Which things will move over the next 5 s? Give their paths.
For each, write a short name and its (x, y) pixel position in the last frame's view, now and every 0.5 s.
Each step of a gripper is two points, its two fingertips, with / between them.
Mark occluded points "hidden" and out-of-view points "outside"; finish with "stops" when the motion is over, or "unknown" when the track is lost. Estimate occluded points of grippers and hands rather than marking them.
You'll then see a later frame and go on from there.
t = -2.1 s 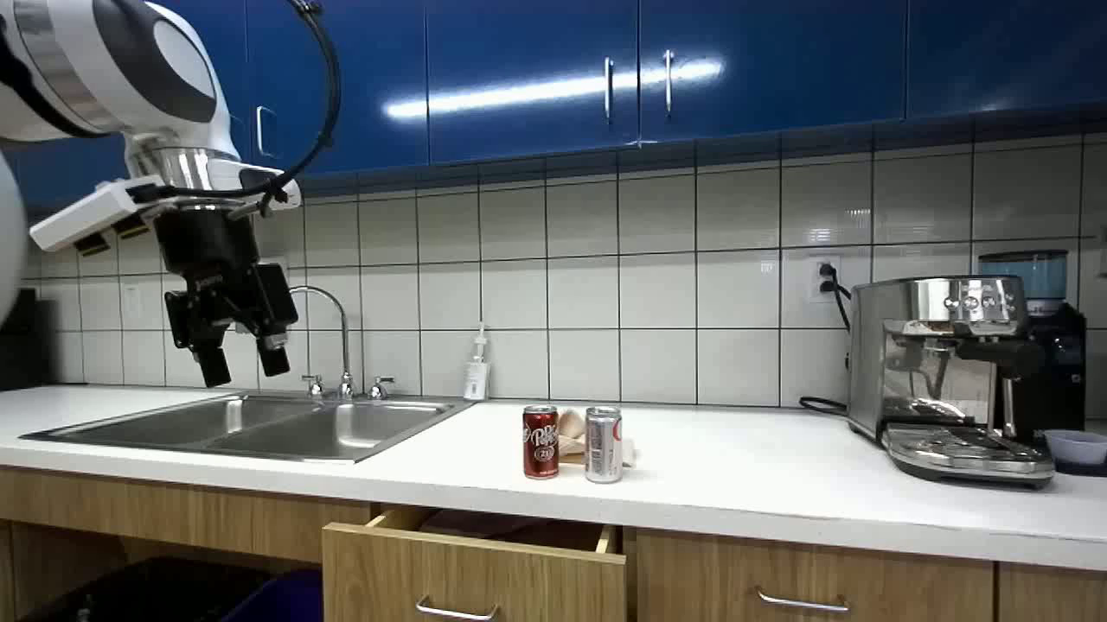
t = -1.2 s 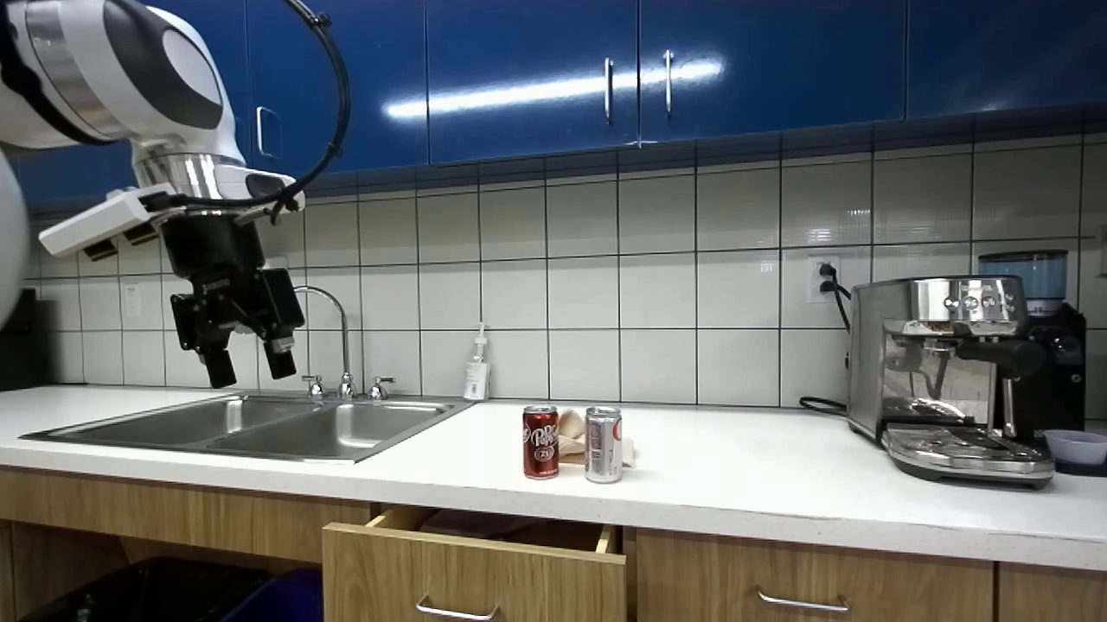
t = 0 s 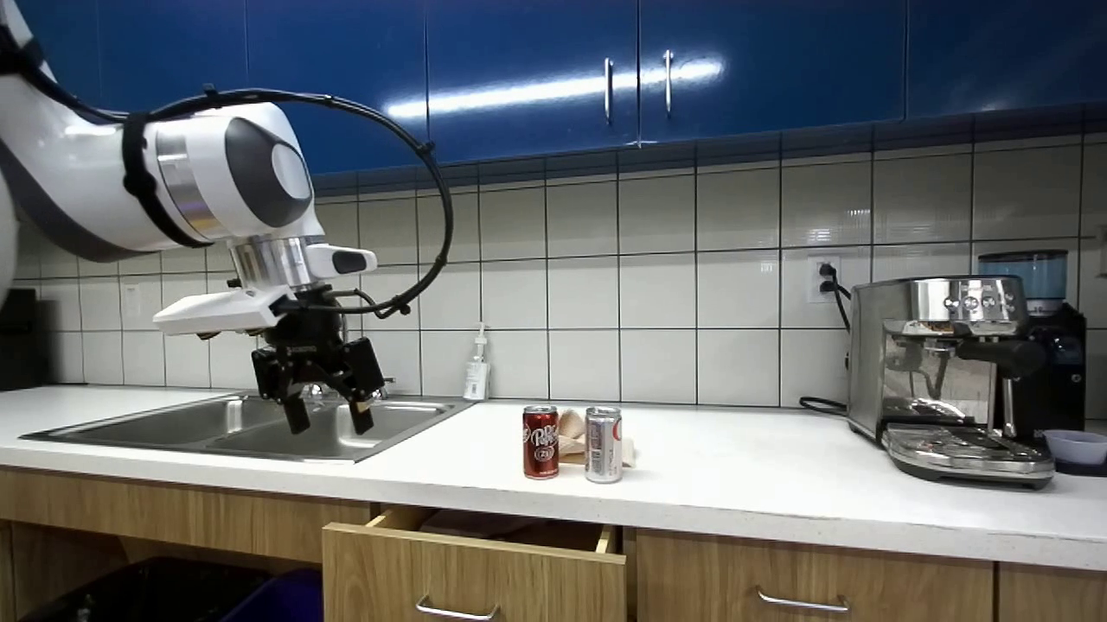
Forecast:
gripper: (365, 428)/(303, 430) (400, 457)/(336, 455) (432, 475)/(369, 473) (455, 487)/(395, 486) (457, 492)/(399, 491) (458, 494)/(399, 493) (454, 505)/(394, 504) (461, 518)/(402, 518) (469, 526)/(411, 526) (472, 532)/(415, 531) (474, 537)/(417, 535)

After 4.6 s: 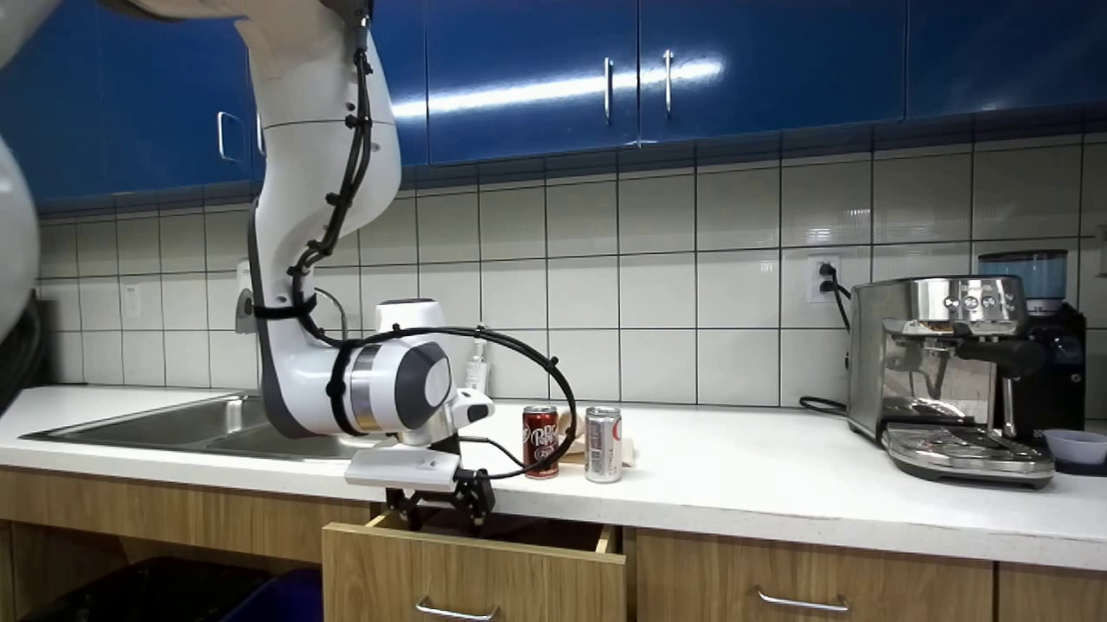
wooden drawer: (476, 567) (476, 567) (475, 567) (471, 569) (465, 573) (458, 578) (454, 580) stops
gripper: (473, 535)/(416, 533) (473, 538)/(417, 535) (469, 539)/(413, 535) (463, 547)/(405, 542) (451, 560)/(391, 554) (435, 580)/(372, 571) (421, 597)/(355, 586) (417, 601)/(352, 590) (429, 571)/(366, 560) (461, 528)/(400, 518) (495, 490)/(436, 483)

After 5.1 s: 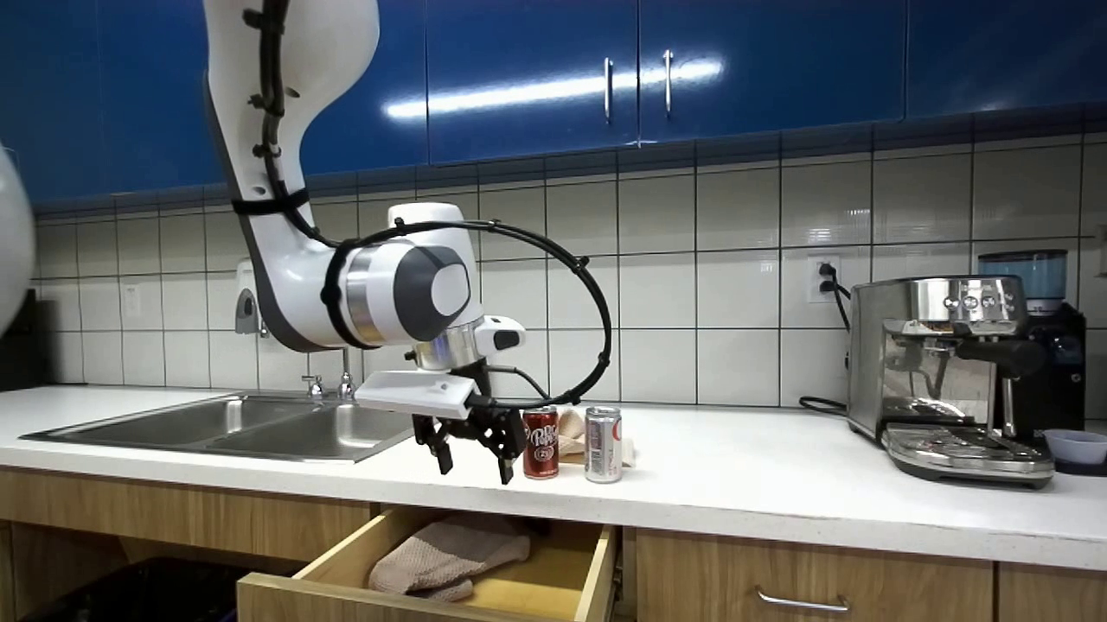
gripper: (505, 480)/(447, 473) (528, 443)/(473, 439) (528, 430)/(474, 428) (529, 431)/(474, 429) (525, 423)/(472, 420) (535, 411)/(482, 409) (545, 410)/(494, 405) (552, 413)/(503, 407) (553, 420)/(506, 413) (561, 427)/(514, 420) (561, 432)/(522, 426)

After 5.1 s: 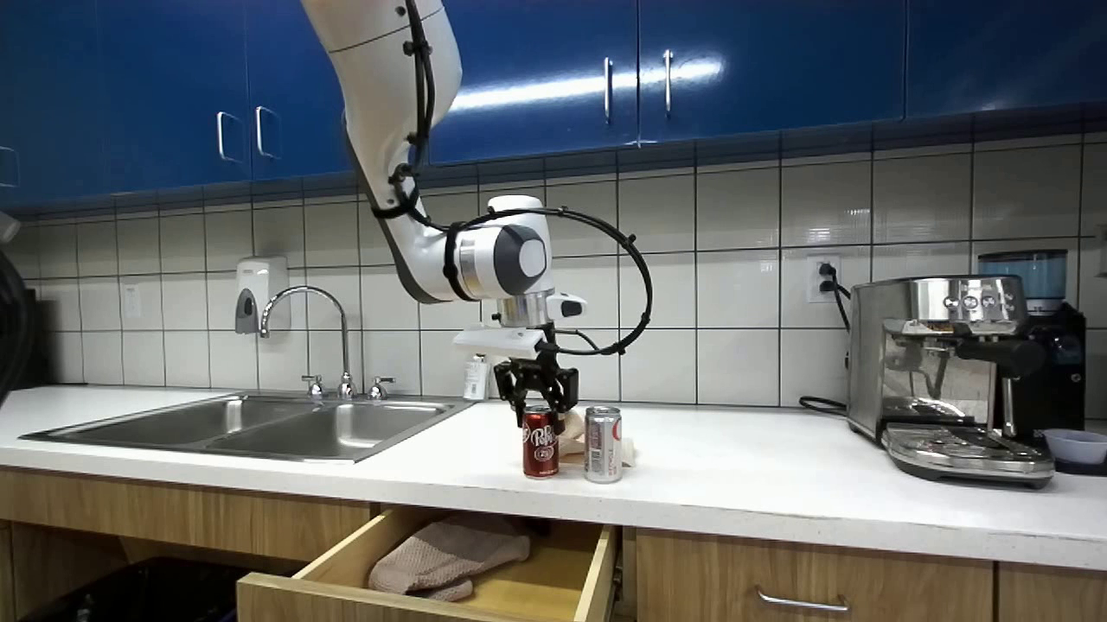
red Dr Pepper can: (540, 442) (538, 442) (529, 432) (519, 423) (509, 427) (488, 444) (469, 468) (459, 484) (446, 501) (432, 522) (428, 549)
gripper: (559, 432)/(524, 427) (556, 432)/(525, 428) (547, 424)/(516, 419) (536, 410)/(503, 406) (527, 416)/(493, 412) (507, 432)/(470, 428) (490, 455)/(450, 452) (482, 468)/(440, 466) (470, 484)/(428, 483) (455, 504)/(411, 503) (451, 536)/(405, 535)

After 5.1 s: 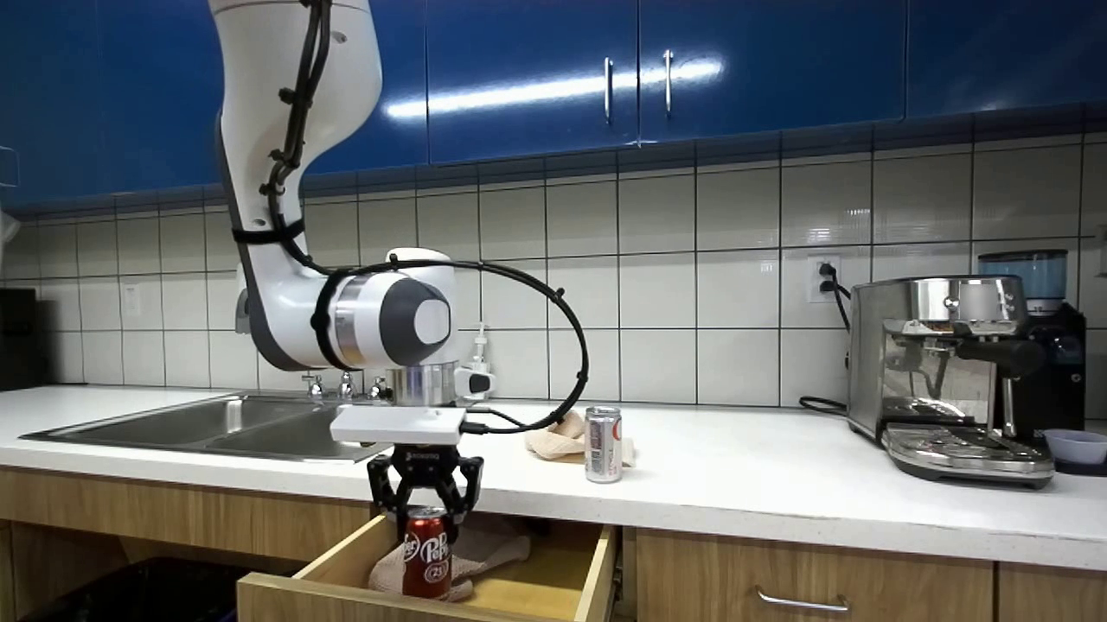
red Dr Pepper can: (427, 553) (424, 568) (419, 579) (416, 586) stops
gripper: (451, 539)/(405, 539) (446, 554)/(401, 554) (441, 565)/(396, 565) (439, 573)/(394, 575) (441, 573)/(391, 575) (449, 556)/(382, 559) (459, 524)/(395, 526) (472, 494)/(411, 492) (482, 477)/(422, 475) stops

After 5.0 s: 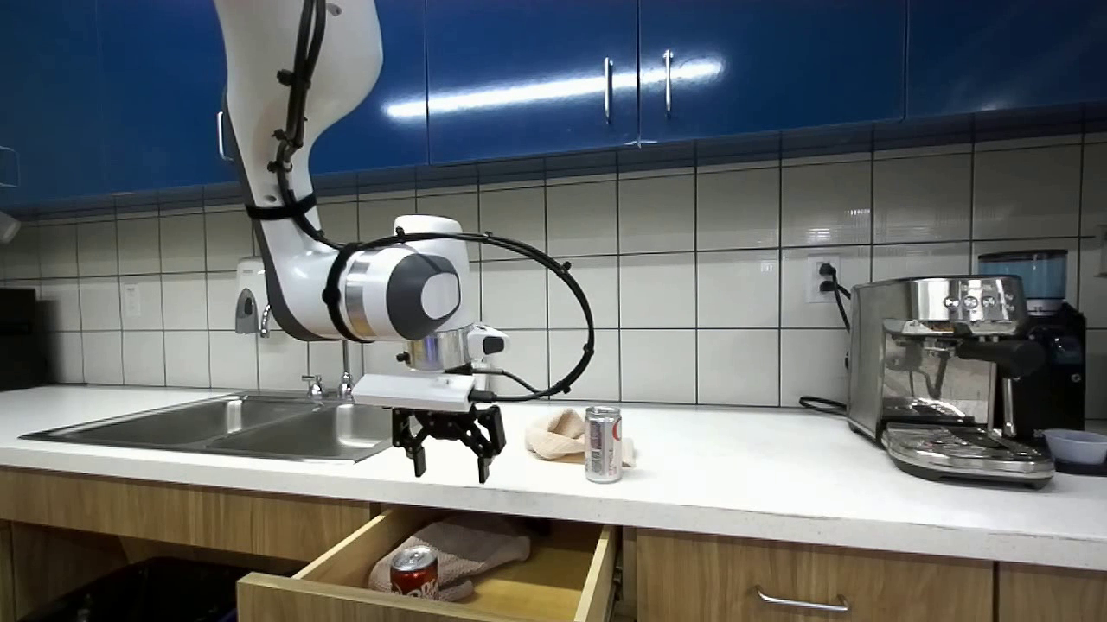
gripper: (482, 478)/(422, 475) (495, 466)/(444, 455) (526, 447)/(483, 430) (546, 428)/(506, 411) (563, 414)/(523, 398) (580, 404)/(541, 389) (599, 402)/(560, 387) (612, 405)/(573, 392) (621, 412)/(583, 399) (626, 424)/(588, 411) (627, 432)/(590, 419)

